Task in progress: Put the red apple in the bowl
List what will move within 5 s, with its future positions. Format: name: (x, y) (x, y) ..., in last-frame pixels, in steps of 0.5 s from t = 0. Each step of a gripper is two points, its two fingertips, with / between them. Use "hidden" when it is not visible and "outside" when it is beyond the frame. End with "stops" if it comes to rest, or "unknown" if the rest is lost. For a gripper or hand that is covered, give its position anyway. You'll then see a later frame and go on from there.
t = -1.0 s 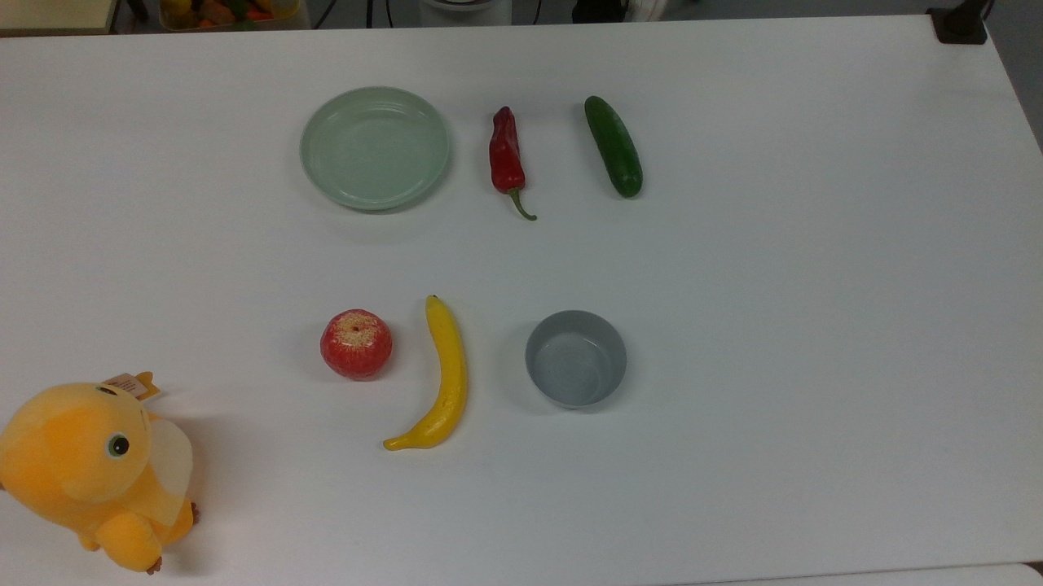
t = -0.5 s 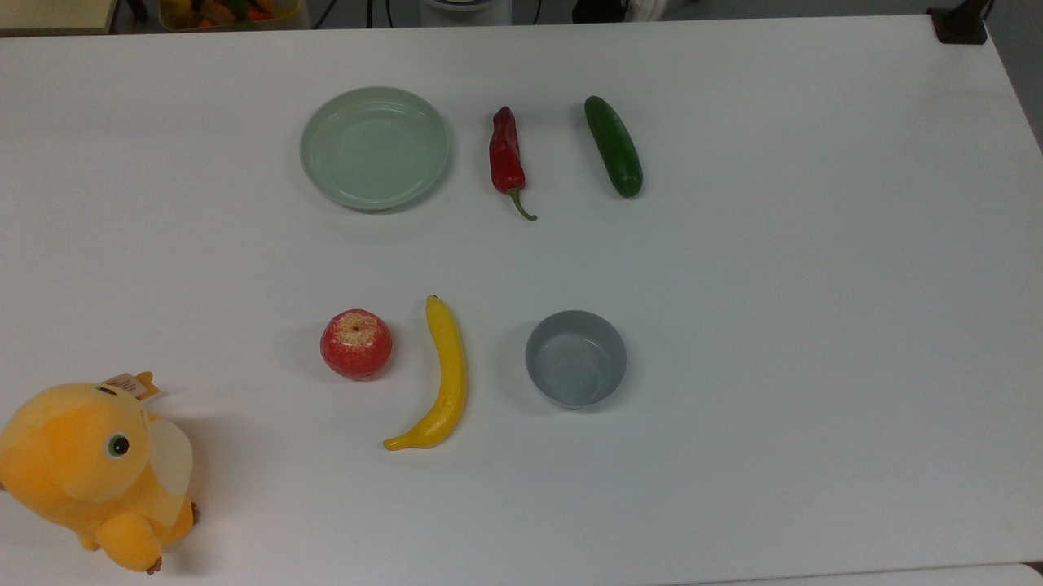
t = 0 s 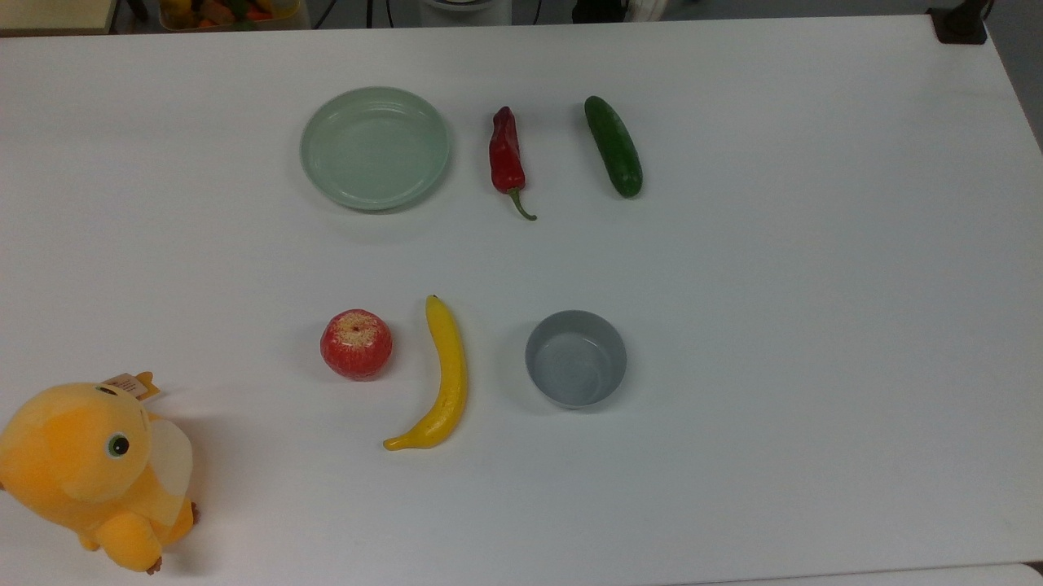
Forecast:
red apple: (357, 345) (357, 345) (357, 345) (357, 345) (357, 345) (357, 345) (356, 345) (349, 346) (343, 347) (350, 335) (391, 277)
gripper: outside (365, 20)/(456, 12) (358, 111)/(450, 105) (352, 195)/(441, 192) (337, 258)/(421, 258) (315, 289)/(395, 291) (316, 320)/(393, 321) (303, 337)/(379, 339) (309, 341)/(372, 343) (310, 337)/(374, 340) (341, 273)/(412, 277)

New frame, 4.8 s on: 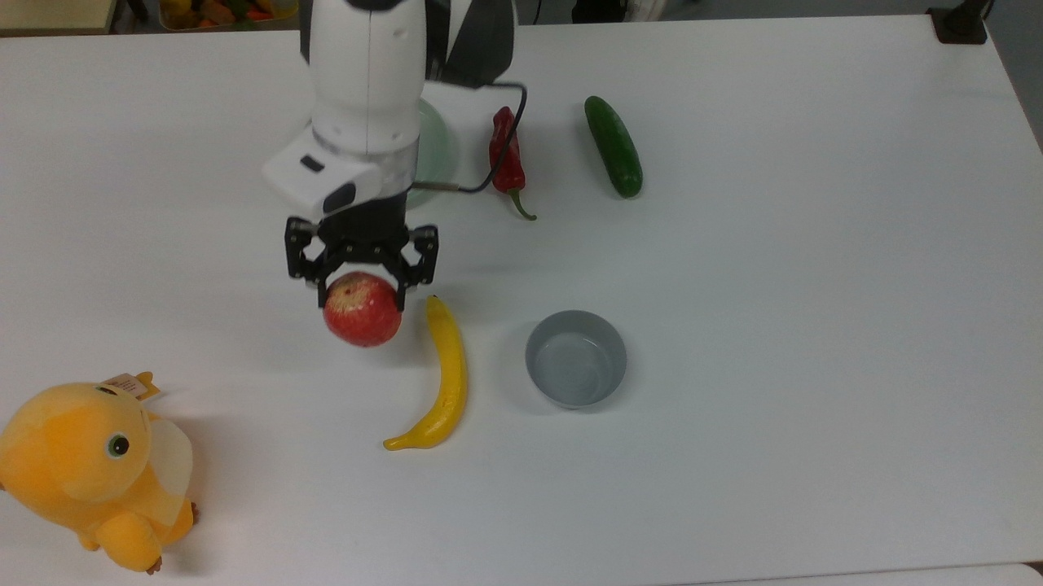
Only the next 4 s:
red apple: (362, 309) (439, 234) (504, 267) (556, 303) (574, 339) (582, 349) stops
gripper: (324, 305)/(393, 308) (401, 223)/(473, 222) (501, 241)/(568, 237) (525, 303)/(589, 299) (542, 336)/(604, 331) (539, 343)/(614, 335) (524, 316)/(606, 312) (433, 112)/(528, 122) outside

